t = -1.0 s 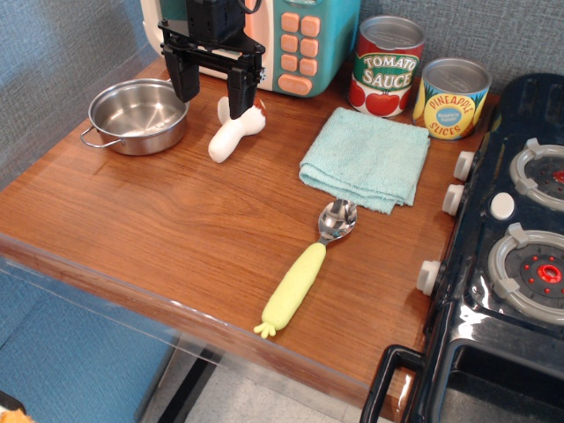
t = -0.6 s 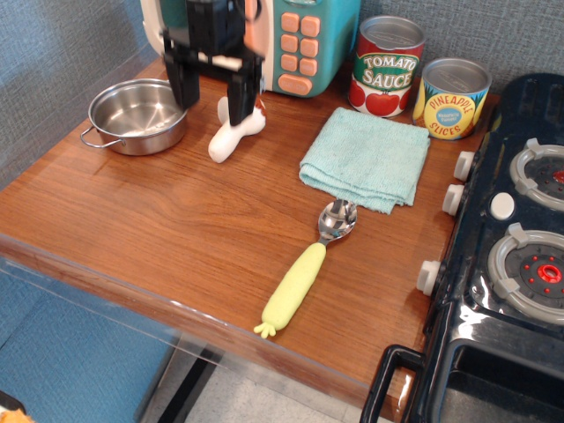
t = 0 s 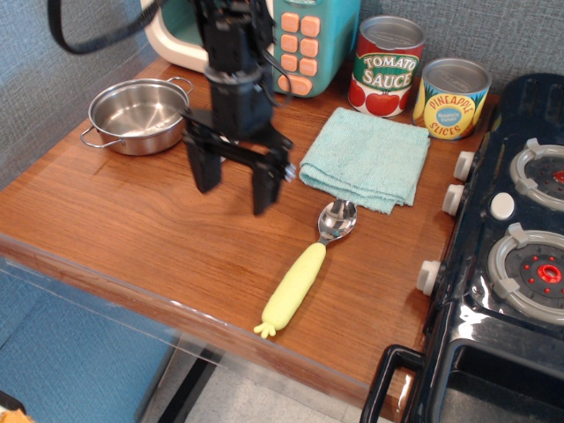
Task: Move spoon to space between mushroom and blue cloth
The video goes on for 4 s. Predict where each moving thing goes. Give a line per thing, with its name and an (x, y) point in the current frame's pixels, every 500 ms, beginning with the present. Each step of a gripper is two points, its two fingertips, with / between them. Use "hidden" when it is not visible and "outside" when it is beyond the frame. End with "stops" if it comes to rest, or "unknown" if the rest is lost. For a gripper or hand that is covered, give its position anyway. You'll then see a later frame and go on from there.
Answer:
spoon with yellow-green handle: (305, 269) (306, 268) (305, 270) (289, 239) (252, 183) (217, 183) (209, 205) (206, 225) (201, 227)
black robot gripper: (206, 190)/(261, 213) (241, 264)/(300, 295) (265, 303)/(327, 342) (250, 274)/(288, 299) (208, 217)/(234, 232) (172, 217)/(197, 231) (161, 240)/(185, 255) (151, 249)/(184, 270) (137, 240)/(186, 269)

